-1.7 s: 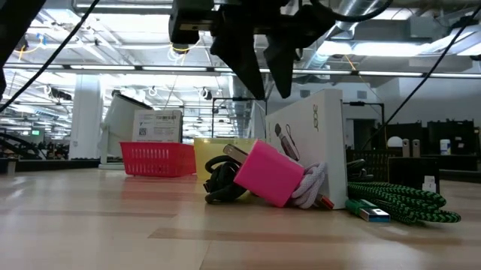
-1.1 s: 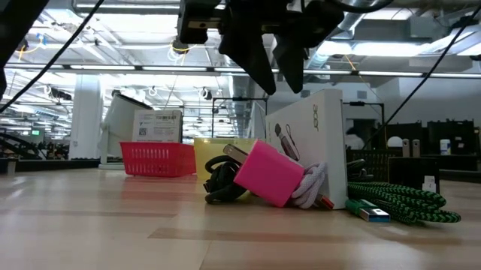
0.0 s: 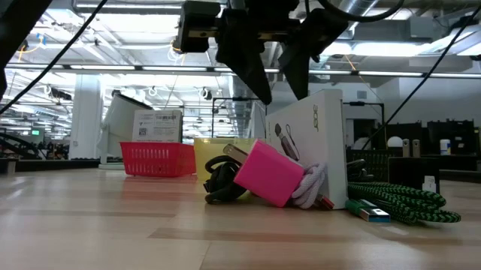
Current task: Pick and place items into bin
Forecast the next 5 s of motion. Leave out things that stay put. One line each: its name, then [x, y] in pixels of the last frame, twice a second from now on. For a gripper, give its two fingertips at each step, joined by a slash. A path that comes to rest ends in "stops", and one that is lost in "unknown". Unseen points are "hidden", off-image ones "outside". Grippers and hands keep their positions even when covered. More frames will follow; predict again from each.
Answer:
white Acer box: [304, 149] [304, 149] [304, 149] [304, 149] [304, 149] [304, 149] [305, 149] [308, 147] [297, 138] [289, 122] [263, 106]
green braided USB cable: [392, 201] [392, 201] [392, 201] [392, 201] [392, 201] [392, 201] [396, 201] [409, 199] stops
robot's left gripper: [303, 99]/[271, 103] [304, 103]/[273, 107] [301, 112]/[269, 115] [303, 111]/[271, 114] [303, 111]/[272, 114] [305, 127]/[274, 129] [299, 126]/[279, 127] [293, 126]/[287, 127] [289, 113]/[282, 114] [277, 96]/[270, 96] [249, 90]/[244, 91]

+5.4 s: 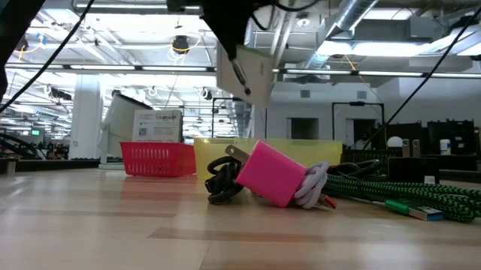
white Acer box: [244, 73] [221, 68] [198, 75] [176, 91] [167, 100] [171, 103] [171, 103] [167, 127] [163, 142] [158, 151] [157, 152]
white box with QR code label: [157, 138] [157, 138] [157, 138] [157, 138] [157, 138] [157, 138] [157, 138] [158, 136] [160, 140] [163, 147] [163, 149]
robot's left gripper: [236, 57]/[232, 58] [210, 45]/[208, 46] [191, 68]/[189, 69] [161, 88]/[158, 88] [165, 89]/[162, 89] [168, 90]/[165, 90] [169, 90]/[165, 90] [170, 90]/[166, 90] [174, 90]/[166, 90] [174, 89]/[166, 90] [180, 81]/[174, 78]

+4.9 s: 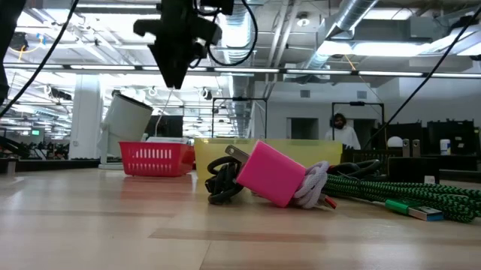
black cable with red strap: [345, 172] [345, 172] [345, 172] [345, 172] [345, 172] [345, 172] [345, 172] [345, 172] [344, 173] [342, 174] [330, 157]
black wall charger: [413, 174] [413, 174] [413, 174] [413, 174] [413, 174] [413, 174] [413, 174] [415, 174] [418, 175] [422, 175] [423, 175]
robot's left gripper: [176, 89]/[169, 88] [207, 10]/[202, 2] [182, 6]/outside [162, 10]/outside [164, 14]/[161, 6] [162, 22]/[158, 17] [156, 29]/[151, 21] [152, 33]/[146, 23] stops
robot's right gripper: outside outside outside [343, 36]/[343, 38] [344, 50]/[346, 54] [330, 88]/[339, 98] [332, 129]/[342, 137] [336, 158]/[346, 164] [332, 164]/[343, 170] [346, 192]/[354, 193] [335, 176]/[337, 176]

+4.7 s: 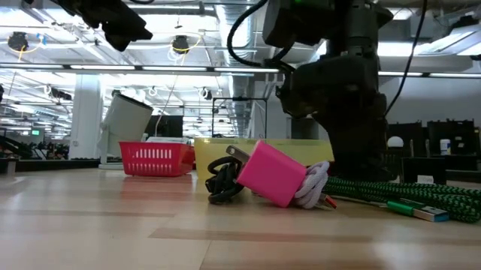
black cable with red strap: [342, 174] [320, 141] [294, 100] [282, 96] hidden hidden hidden hidden hidden hidden hidden
robot's left gripper: [152, 35]/[147, 26] [152, 35]/[147, 26] [152, 35]/[147, 26] [152, 36]/[146, 27] [151, 37]/[146, 28] [157, 28]/[152, 20] [186, 31]/[180, 21] [198, 73]/[182, 71] [199, 106]/[179, 110] [209, 118]/[191, 122] [246, 132]/[227, 139]
robot's right gripper: [344, 186]/[348, 187] [334, 156]/[336, 158] [310, 99]/[311, 100] [289, 90]/[292, 92] [299, 95]/[302, 96] [322, 78]/[322, 81] [340, 56]/[335, 61] [351, 8]/[347, 16] outside/[351, 9] outside/[354, 2] outside

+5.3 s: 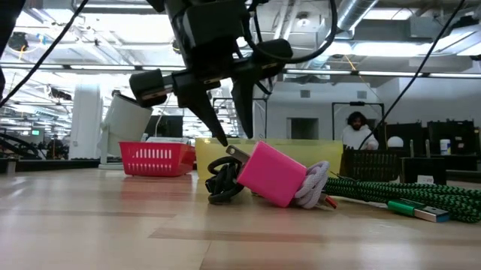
black coiled cable: [225, 180] [225, 180] [227, 180] [230, 180] [219, 182] [207, 184] [213, 160] [239, 100] [251, 72] [239, 95] [218, 132]
pink wall charger: [270, 173] [270, 173] [272, 174] [285, 177] [295, 184] stops
lavender braided cable: [304, 185] [304, 185] [307, 185] [320, 185] [333, 185] stops
robot's left gripper: [250, 138]/[230, 145] [253, 138]/[231, 146] [257, 139]/[236, 147] [248, 173]/[228, 179] [235, 178]/[221, 182] [227, 179]/[220, 180] [203, 156]/[197, 157] [211, 97]/[207, 97] [221, 73]/[219, 74] [226, 83]/[225, 82] [232, 81]/[229, 80]

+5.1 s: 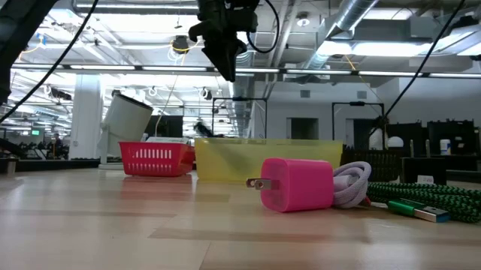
green braided USB cable: [406, 199] [406, 199] [406, 199] [406, 199] [406, 199] [406, 199] [406, 197] [406, 195] [382, 157] [352, 111] [295, 78]
robot's left gripper: [232, 81]/[228, 80] [231, 82]/[228, 80] [218, 44]/[214, 38] outside [193, 13]/[190, 4] [171, 32]/[168, 24] [168, 52]/[165, 43] stops
robot's right gripper: outside outside outside outside/[331, 7] [317, 40]/[322, 54] [295, 96]/[301, 108] [286, 133]/[293, 141] [286, 189]/[293, 192] [287, 192]/[291, 194] [279, 126]/[279, 126] [248, 53]/[248, 53]

